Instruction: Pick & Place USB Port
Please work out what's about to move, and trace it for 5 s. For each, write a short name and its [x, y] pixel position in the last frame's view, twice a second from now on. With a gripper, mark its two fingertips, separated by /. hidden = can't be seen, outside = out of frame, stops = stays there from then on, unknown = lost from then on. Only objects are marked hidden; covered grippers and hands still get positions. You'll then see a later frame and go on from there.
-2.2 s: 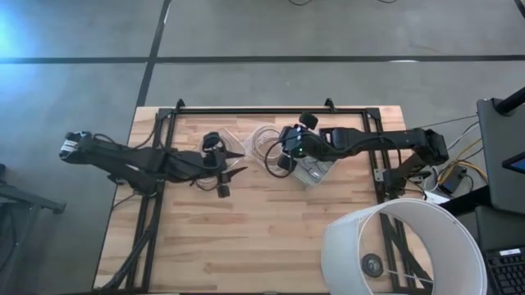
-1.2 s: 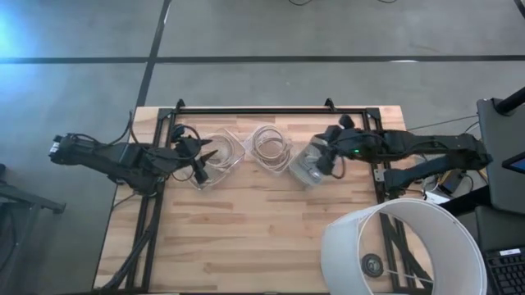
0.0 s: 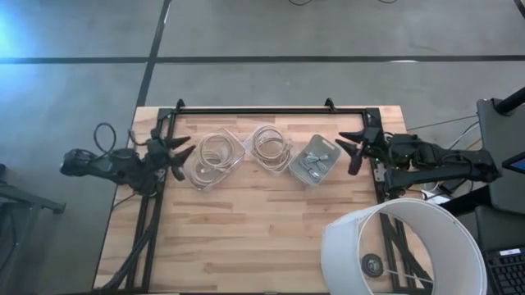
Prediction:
robot's left gripper: [193, 139]/[198, 146] [193, 145]/[196, 153] [196, 149]/[199, 158] [199, 152]/[202, 160] stops
robot's right gripper: [336, 140]/[338, 134] [342, 139]/[345, 134] [344, 152]/[345, 145] [343, 154]/[344, 148] [335, 159]/[336, 153] [331, 163]/[332, 157] [329, 166]/[330, 161] stops

